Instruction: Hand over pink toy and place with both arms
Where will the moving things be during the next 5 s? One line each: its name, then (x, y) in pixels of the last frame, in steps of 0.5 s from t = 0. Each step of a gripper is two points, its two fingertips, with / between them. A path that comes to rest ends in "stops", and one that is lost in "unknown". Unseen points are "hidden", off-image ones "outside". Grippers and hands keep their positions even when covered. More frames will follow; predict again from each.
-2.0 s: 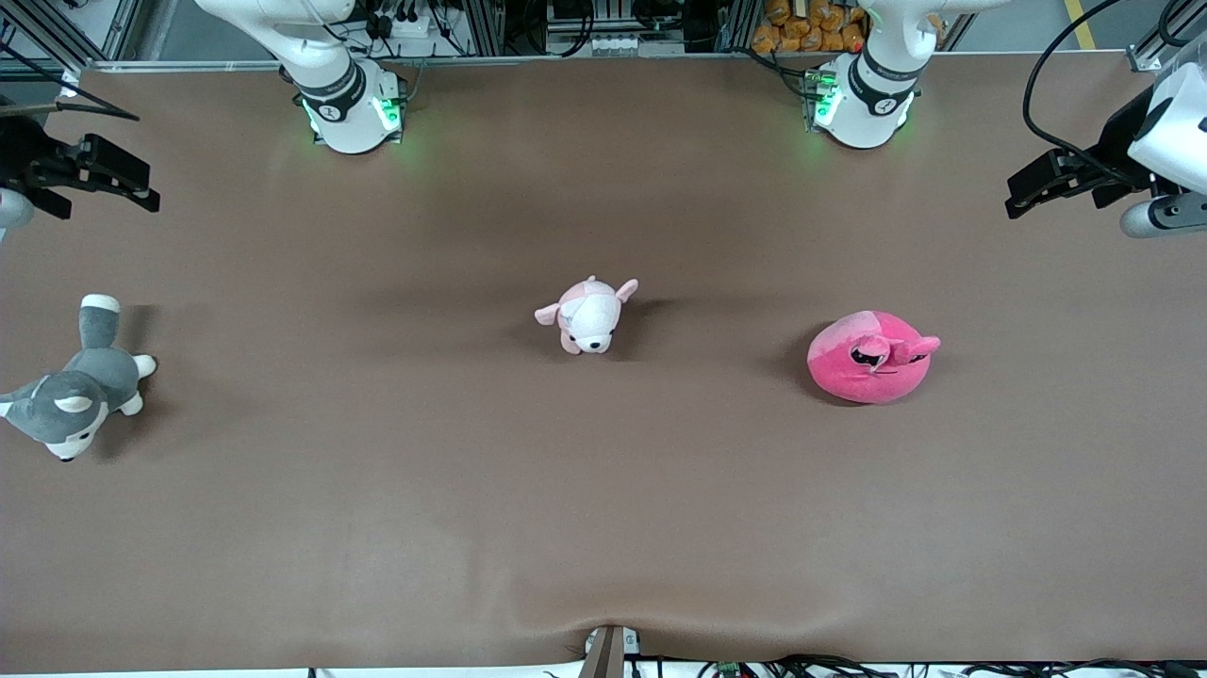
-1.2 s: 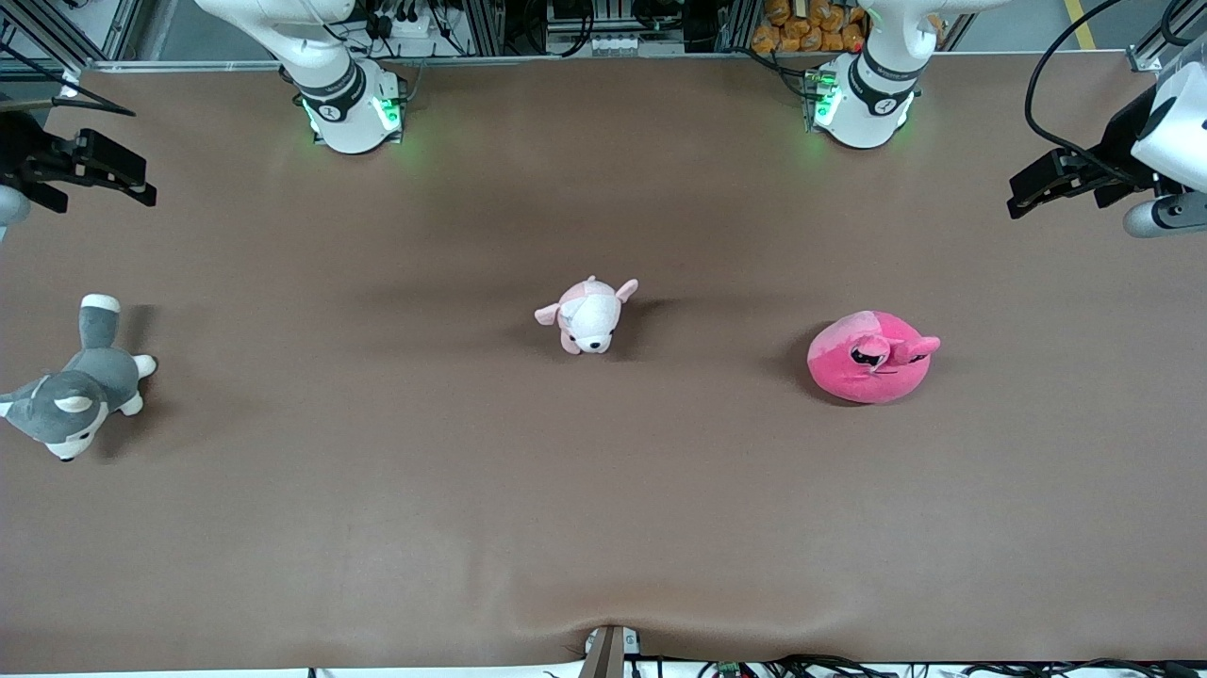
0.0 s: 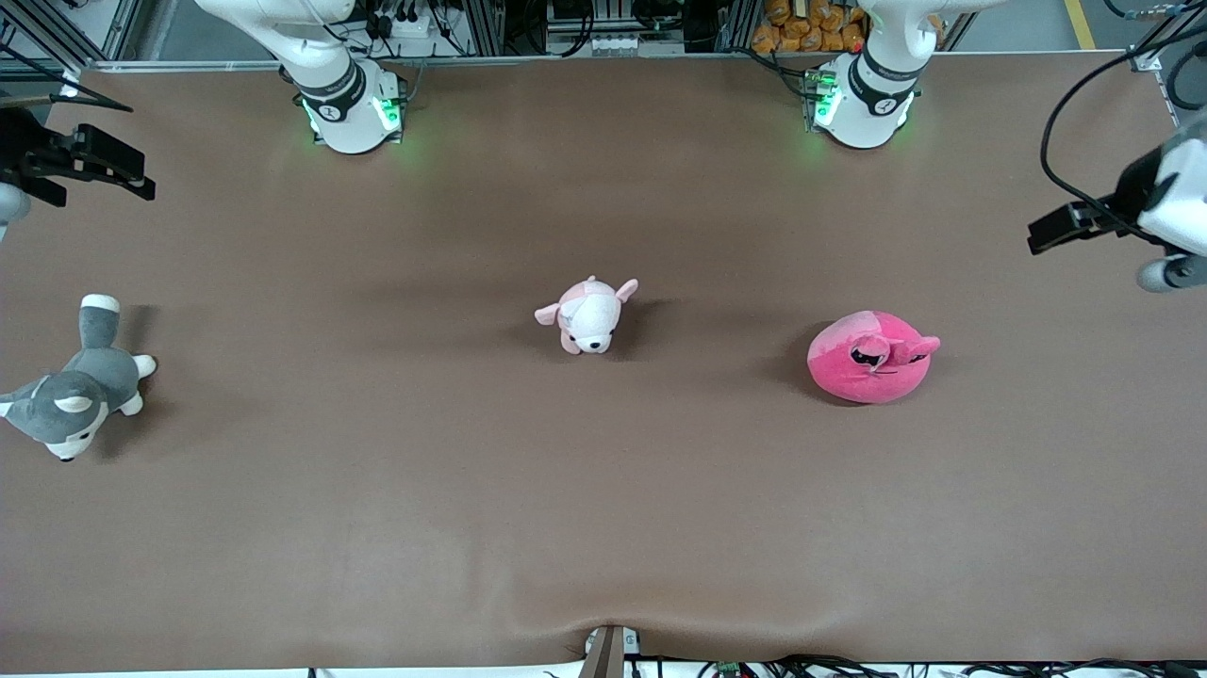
robot's left gripper: (1039, 252)/(1118, 233) (1021, 300)/(1079, 268) (1002, 320)/(1041, 271) (1002, 330)/(1026, 273) (999, 339)/(1012, 277) (979, 348)/(979, 286) (979, 357)/(970, 295) (964, 360)/(948, 301) (951, 368)/(936, 311) (940, 368)/(926, 312) (931, 362)/(920, 319)

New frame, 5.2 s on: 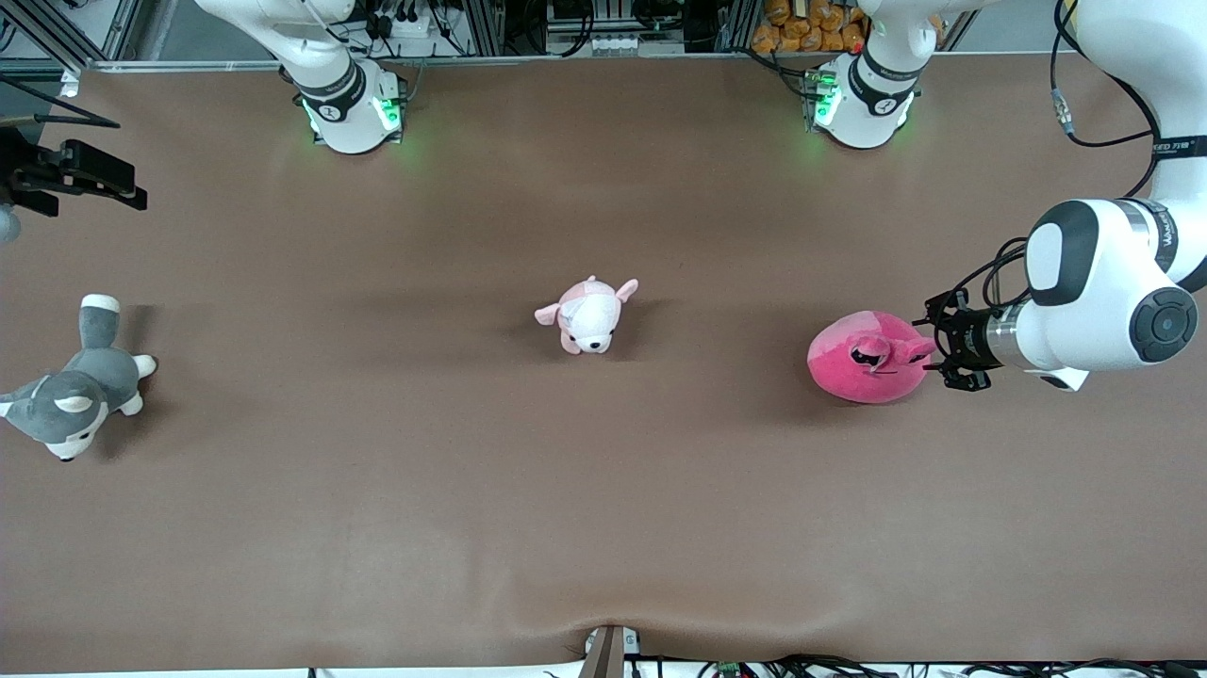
bright pink round plush toy: (869, 358) (869, 358) (866, 358) (831, 353) (750, 332) (666, 299) (619, 293) (605, 293) (591, 297) (531, 319) (392, 353)
robot's left gripper: (930, 361)/(920, 320) (926, 355)/(918, 326) (916, 348)/(914, 341) (887, 340)/(885, 333) (794, 313)/(793, 306) (704, 268)/(703, 261) (659, 260)/(657, 252) (633, 252)/(632, 244) (629, 252)/(627, 244) (639, 275)/(631, 231) (744, 317)/(751, 245)
robot's right gripper: (59, 207)/(141, 201) (59, 208)/(141, 202) (61, 208)/(143, 202) (33, 216)/(124, 198) (20, 219)/(110, 218) (192, 201)/(242, 236) (371, 197)/(400, 256) (552, 202)/(565, 269) (572, 256)/(575, 281) (548, 283)/(548, 293) (369, 326)/(370, 336)

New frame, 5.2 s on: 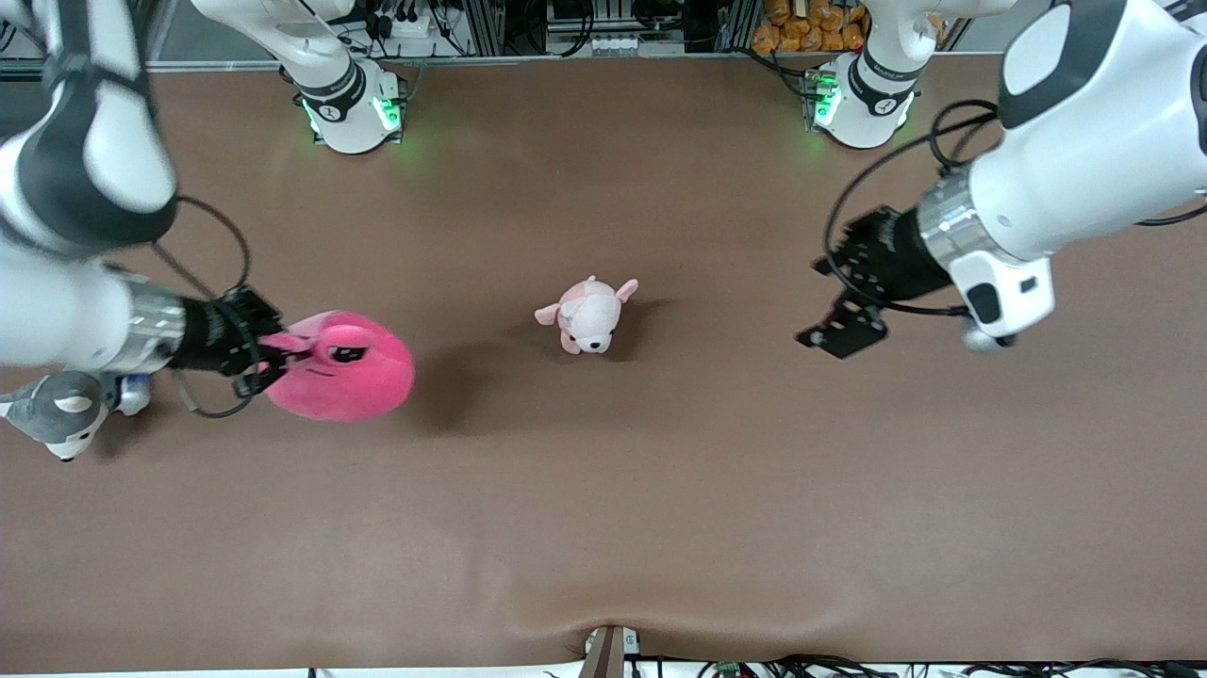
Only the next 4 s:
bright pink round plush toy: (339, 365) (327, 363) (314, 361) stops
robot's left gripper: (804, 337)/(819, 270) (870, 360)/(911, 307) (941, 359)/(999, 317) (1007, 300)/(1084, 274) (1019, 230)/(1096, 209) (1016, 222)/(1095, 206) (1016, 215)/(1098, 207) stops
robot's right gripper: (307, 343)/(309, 354) (272, 348)/(275, 356) (244, 334)/(250, 361) (136, 304)/(158, 353) (75, 240)/(134, 256) (47, 178)/(133, 176) (60, 183)/(144, 173) (25, 185)/(113, 170) (35, 184)/(121, 169)

